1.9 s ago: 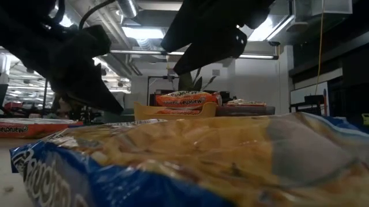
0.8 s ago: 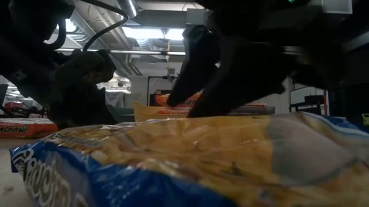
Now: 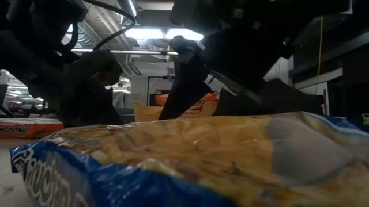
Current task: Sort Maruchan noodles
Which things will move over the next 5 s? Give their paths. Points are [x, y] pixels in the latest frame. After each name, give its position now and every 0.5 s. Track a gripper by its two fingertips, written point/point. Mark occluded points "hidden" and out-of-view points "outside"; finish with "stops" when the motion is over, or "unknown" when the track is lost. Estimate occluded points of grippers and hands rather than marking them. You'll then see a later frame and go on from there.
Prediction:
blue Maruchan ramen packet: [150, 130] [151, 126] [144, 100] [147, 92] [149, 84] [152, 75] [152, 84] [153, 92] [150, 103] [146, 109] [145, 110]
left gripper: [122, 133]/[126, 128] [122, 132]/[127, 126] [114, 97]/[122, 89] outside outside outside outside outside outside outside [92, 40]/[96, 37]
right gripper: [208, 128]/[159, 122] [202, 126]/[167, 120] [171, 114]/[160, 99] [165, 101]/[156, 90] [159, 87]/[151, 80] [153, 74]/[147, 71] [154, 83]/[148, 80] [155, 93]/[148, 90] [167, 94]/[151, 91] [147, 81]/[138, 77] [157, 41]/[148, 34]

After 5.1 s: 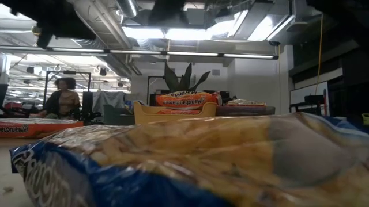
blue Maruchan ramen packet: [193, 166] [193, 166] [193, 166] [193, 166] [193, 166] [193, 166] [193, 166] [193, 166] [190, 146] [187, 120] [183, 95]
left gripper: [92, 40]/[96, 37] [126, 78]/[129, 75] [124, 102]/[128, 99] [136, 109]/[140, 106] [154, 97]/[156, 94] [161, 98]/[164, 95] outside outside outside outside [133, 154]/[140, 148]

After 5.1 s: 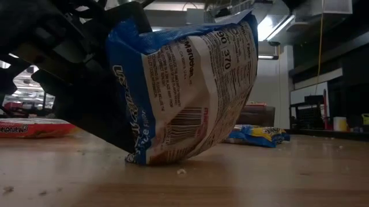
blue Maruchan ramen packet: [182, 90] [181, 90] [182, 90] [180, 90] [127, 20] [137, 30] [136, 55] [144, 88] [148, 94] [147, 100] [145, 105]
left gripper: [133, 154]/[140, 148] [133, 154]/[140, 148] [134, 154]/[140, 147] [120, 136]/[131, 124] outside outside outside outside outside outside outside
right gripper: outside [253, 44]/[235, 40] [227, 107]/[213, 81] [196, 95]/[191, 83] [127, 9]/[130, 3] [133, 26]/[135, 22] [130, 52]/[134, 49] [142, 84]/[146, 82] [145, 93]/[150, 90] [142, 98]/[151, 96] [140, 103]/[152, 102]

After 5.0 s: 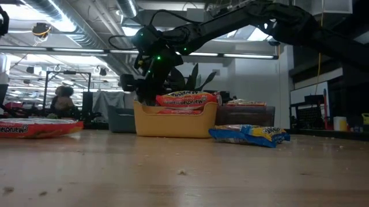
blue Maruchan ramen packet: [145, 105] [140, 105] [134, 105] [133, 105] [133, 106] [135, 110] [136, 110] stops
blue Maruchan ramen packet: [250, 135] [250, 135] [250, 135] [250, 135] [250, 135] [250, 135] [250, 135] [250, 135] [250, 135] [250, 135] [238, 136]
right gripper: [140, 103]/[152, 102] [132, 97]/[132, 95] [124, 90]/[112, 89] [120, 91]/[113, 89] [119, 98]/[116, 96] [124, 106]/[121, 104] [131, 90]/[128, 87] outside [254, 58]/[251, 56] [259, 91]/[256, 88] [244, 118]/[241, 114]

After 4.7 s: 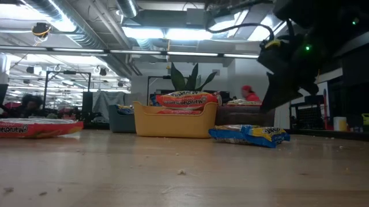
blue Maruchan ramen packet: [250, 135] [231, 137] [223, 138] [222, 138] [221, 135] [210, 122] [189, 104] [190, 105] [194, 108] [213, 113] [232, 118]
left gripper: outside outside outside [171, 74]/[174, 68] [192, 116]/[195, 110] [189, 136]/[193, 130] [184, 147]/[187, 142] [184, 146]/[188, 141] [188, 142]/[191, 136] [198, 131]/[200, 125] [208, 120]/[210, 114]
right gripper: [263, 113]/[260, 110] [232, 121]/[229, 116] [217, 83]/[214, 78] [238, 43]/[233, 38] [269, 54]/[262, 47] [260, 71]/[251, 58] [235, 79]/[221, 60] [211, 79]/[197, 59] [213, 65]/[198, 49] [209, 76]/[198, 64] [205, 87]/[198, 79]

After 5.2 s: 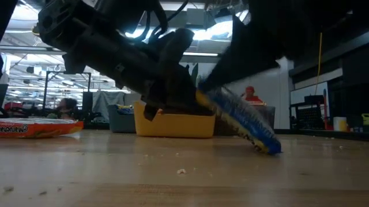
blue Maruchan ramen packet: [239, 120] [249, 116] [261, 110] [240, 112] [243, 109] [232, 105] [160, 60] [127, 50] [128, 70] [129, 85] [131, 93]
left gripper: [212, 116]/[213, 109] [216, 110]/[218, 105] [225, 94]/[227, 85] [248, 59]/[250, 51] [243, 68]/[246, 60] outside outside outside outside outside outside
right gripper: [203, 91]/[198, 85] [238, 74]/[221, 68] [250, 101]/[248, 89] [235, 105]/[240, 97] [236, 110]/[240, 101] [225, 103]/[229, 95] [153, 56]/[157, 53] [123, 46]/[128, 49] [124, 65]/[129, 72] [125, 79]/[131, 86] [127, 87]/[133, 95]

